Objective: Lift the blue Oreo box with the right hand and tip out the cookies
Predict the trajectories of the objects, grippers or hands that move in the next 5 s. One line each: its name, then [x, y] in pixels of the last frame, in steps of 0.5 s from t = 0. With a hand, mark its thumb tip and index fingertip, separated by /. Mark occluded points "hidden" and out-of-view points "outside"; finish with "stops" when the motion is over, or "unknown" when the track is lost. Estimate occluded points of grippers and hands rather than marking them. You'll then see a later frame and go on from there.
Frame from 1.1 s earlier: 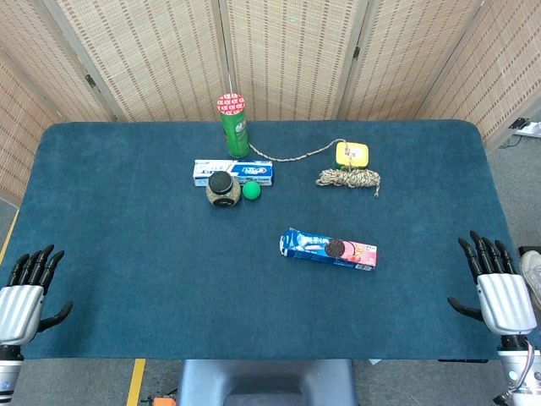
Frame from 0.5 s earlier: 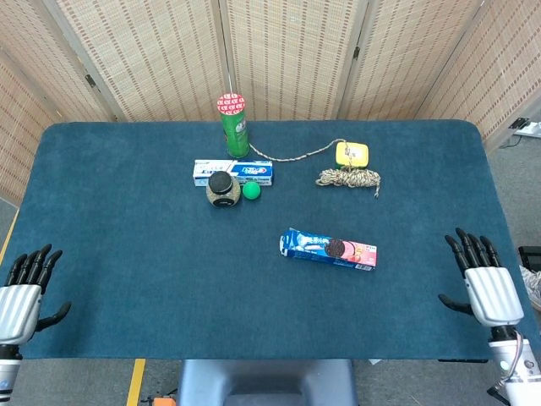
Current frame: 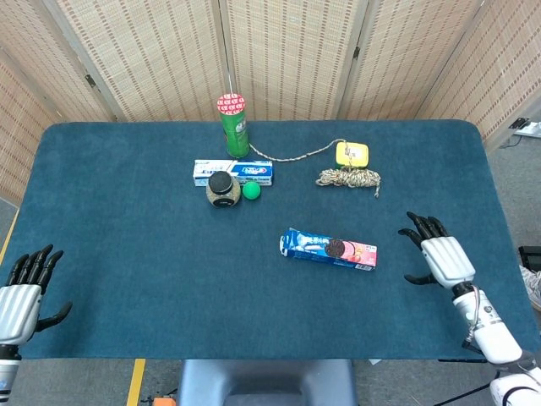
blue and pink Oreo box: [328, 250] [328, 250] [328, 250] [330, 247] [341, 248] [369, 247] [396, 236] [405, 230] [403, 228] [377, 230] [347, 242]
small blue cookie packet: hidden hidden hidden hidden hidden hidden hidden hidden [376, 248] [385, 263] [385, 263]
left robot hand: [70, 303]/[62, 251] [72, 306]/[65, 253] [74, 307]/[68, 254] [72, 306]/[67, 254] [74, 308]/[70, 255] [75, 307]/[73, 255] stops
right robot hand: [405, 277]/[399, 232] [376, 276]/[369, 237] [369, 269]/[367, 239] [369, 266]/[367, 241] [383, 264]/[376, 237] [406, 256]/[398, 230] [418, 250]/[411, 220] [428, 247]/[425, 215] [430, 247]/[428, 213] [413, 252]/[412, 218] [385, 262]/[382, 231]

